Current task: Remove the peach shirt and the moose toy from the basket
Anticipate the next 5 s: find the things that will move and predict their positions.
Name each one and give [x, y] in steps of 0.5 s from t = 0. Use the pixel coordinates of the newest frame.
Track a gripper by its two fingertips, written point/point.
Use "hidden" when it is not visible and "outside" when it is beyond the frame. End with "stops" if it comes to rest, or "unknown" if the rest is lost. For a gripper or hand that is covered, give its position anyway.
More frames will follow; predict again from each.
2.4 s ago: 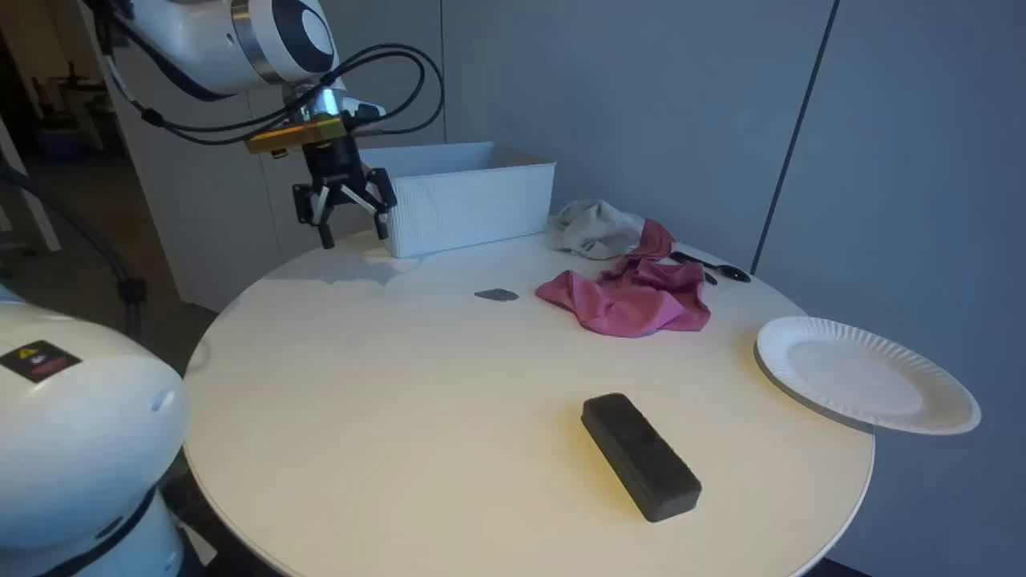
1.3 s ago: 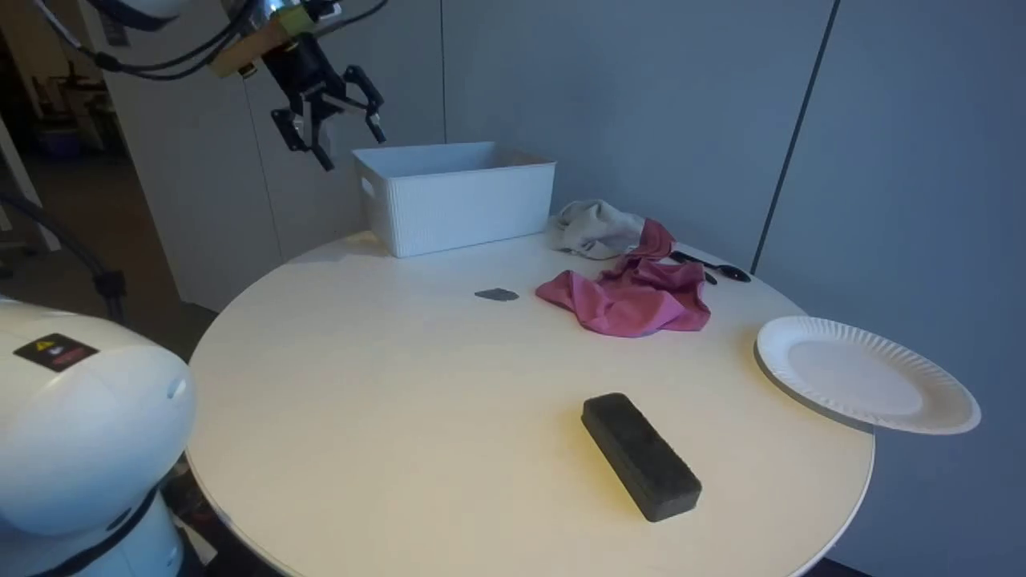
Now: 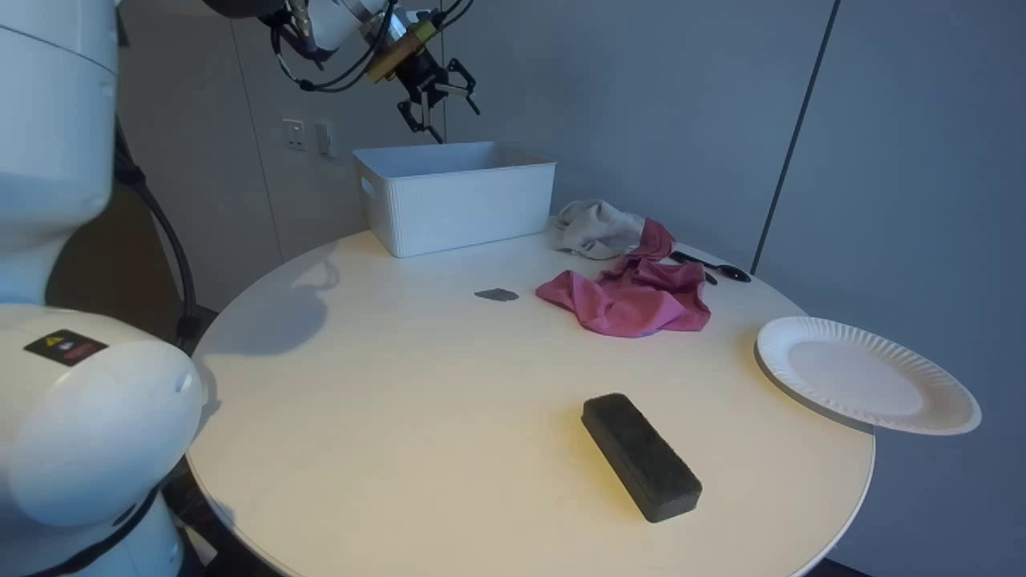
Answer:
peach shirt: hidden hidden hidden hidden hidden hidden hidden [470, 162] [465, 145] [465, 176] [465, 191]
gripper: [479, 114]/[445, 141] [490, 138]/[451, 158] [496, 146]/[457, 164] [495, 165]/[457, 180] [518, 193]/[482, 206] [505, 210]/[478, 213] [489, 198]/[483, 198] [489, 120]/[485, 122] [489, 37]/[486, 40] outside [506, 18]/[487, 30]

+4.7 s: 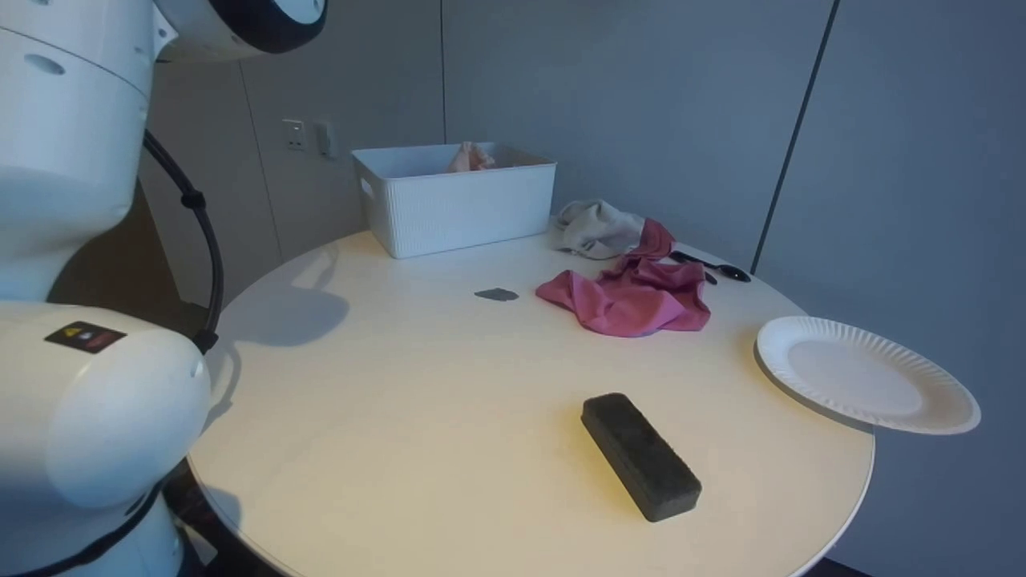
peach shirt: [465, 191] [465, 191] [462, 195] hidden hidden hidden [449, 184] [449, 134] [462, 85] [483, 58] [546, 80]
brown moose toy: hidden hidden hidden hidden hidden hidden hidden [452, 188] [467, 193] stops
gripper: outside [508, 89]/[480, 99] [485, 183]/[448, 185] [457, 214]/[425, 213] [448, 217]/[432, 217] [442, 219]/[438, 219] [450, 174]/[447, 175] [451, 67]/[447, 69] outside outside outside

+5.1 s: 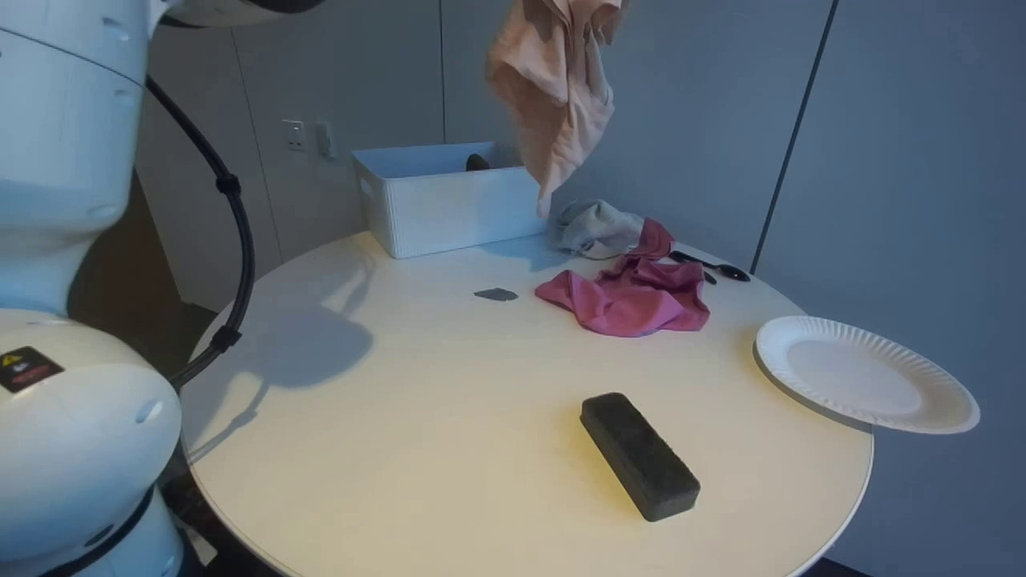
peach shirt: [555, 83] [558, 178] [540, 246] [539, 259] stops
brown moose toy: [473, 192] [473, 192] hidden [473, 192] [473, 192] [473, 192] [473, 192] [488, 201] stops
gripper: outside [572, 98]/[566, 99] [556, 243]/[548, 243] [576, 217]/[544, 224] [567, 86]/[527, 115] [488, 76]/[449, 96] [512, 162]/[470, 175] [543, 189]/[500, 198] [549, 133]/[512, 155] [532, 155]/[495, 165] [522, 191]/[488, 190]

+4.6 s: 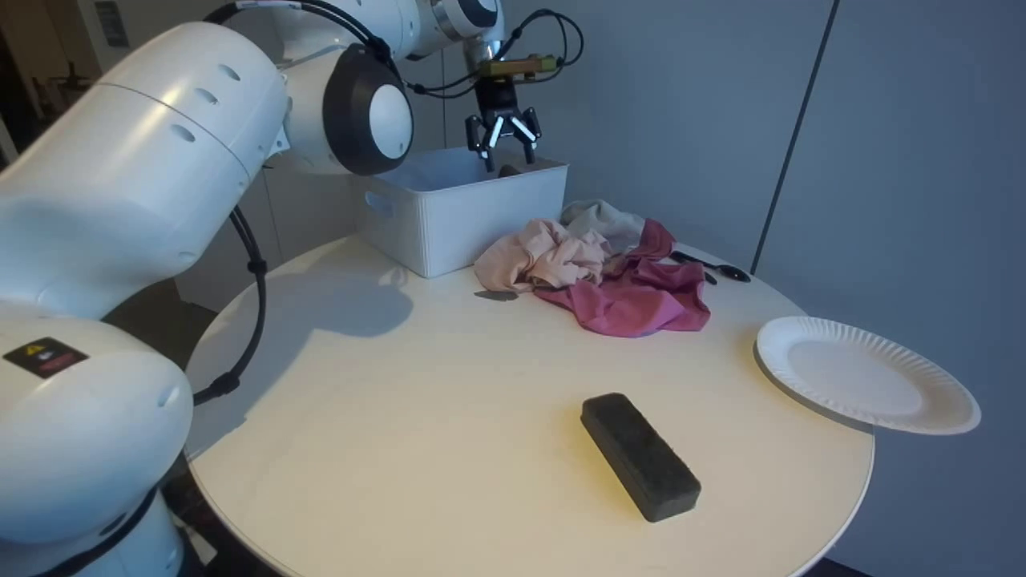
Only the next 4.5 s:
brown moose toy: [494, 204] [494, 204] [494, 204] [488, 181] [483, 149] [494, 88] [535, 72] [608, 105] [634, 209] [634, 224]
gripper: [531, 163]/[494, 172] [520, 197]/[487, 195] [508, 209]/[494, 208] [504, 191]/[501, 191] [511, 117]/[507, 119] [516, 46]/[511, 48] [556, 30]/[550, 33] [627, 67]/[621, 70] [637, 194]/[631, 196] [616, 193]/[591, 202]

